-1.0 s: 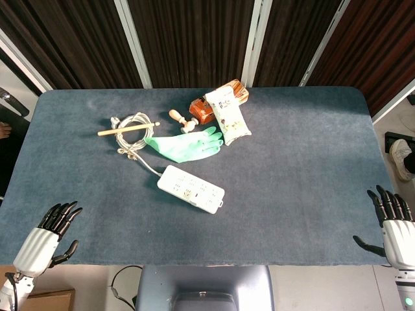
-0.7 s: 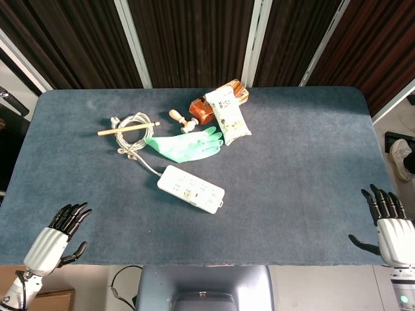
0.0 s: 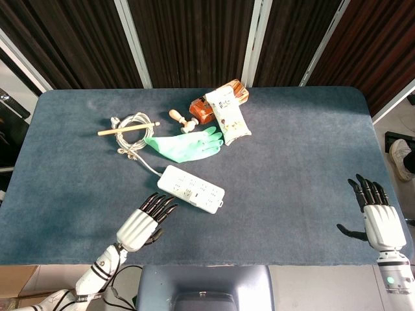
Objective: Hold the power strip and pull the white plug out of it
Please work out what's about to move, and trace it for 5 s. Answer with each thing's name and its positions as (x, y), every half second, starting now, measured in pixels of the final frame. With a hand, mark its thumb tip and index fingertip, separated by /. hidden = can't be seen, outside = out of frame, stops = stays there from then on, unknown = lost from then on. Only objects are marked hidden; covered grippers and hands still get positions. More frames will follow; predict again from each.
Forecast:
left robot hand: (161, 230)/(177, 205) (185, 211)/(201, 187) (191, 205)/(209, 185) (196, 205)/(215, 186) (195, 203)/(215, 183) (193, 201)/(210, 190) (194, 200)/(211, 188) (195, 200)/(212, 188) (196, 201)/(214, 190) (196, 202)/(214, 190) (197, 203)/(213, 194)
right robot hand: (338, 225)/(348, 179) (342, 223)/(354, 178) (344, 225)/(357, 179) (346, 224)/(361, 178) (348, 225)/(362, 178) (329, 223)/(337, 177) (265, 228)/(252, 194) (239, 227)/(221, 202) (232, 221)/(214, 203) stops

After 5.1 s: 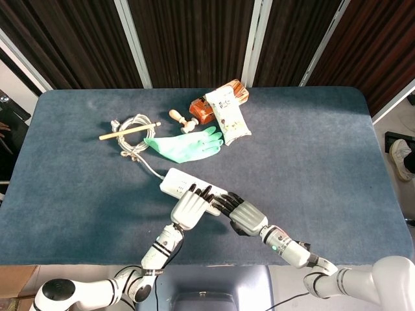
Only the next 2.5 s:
white charger plug: hidden hidden (144, 180) (129, 185) (124, 184) (124, 184)
left robot hand: (198, 203)/(213, 195) (192, 198)/(202, 182) (149, 189)/(155, 170) (132, 195)/(138, 167) (102, 211)/(105, 179) (65, 240)/(65, 207)
right robot hand: (231, 222)/(213, 205) (244, 219)/(227, 201) (280, 213)/(266, 184) (307, 217)/(298, 182) (346, 225)/(354, 183) (381, 231)/(407, 187)

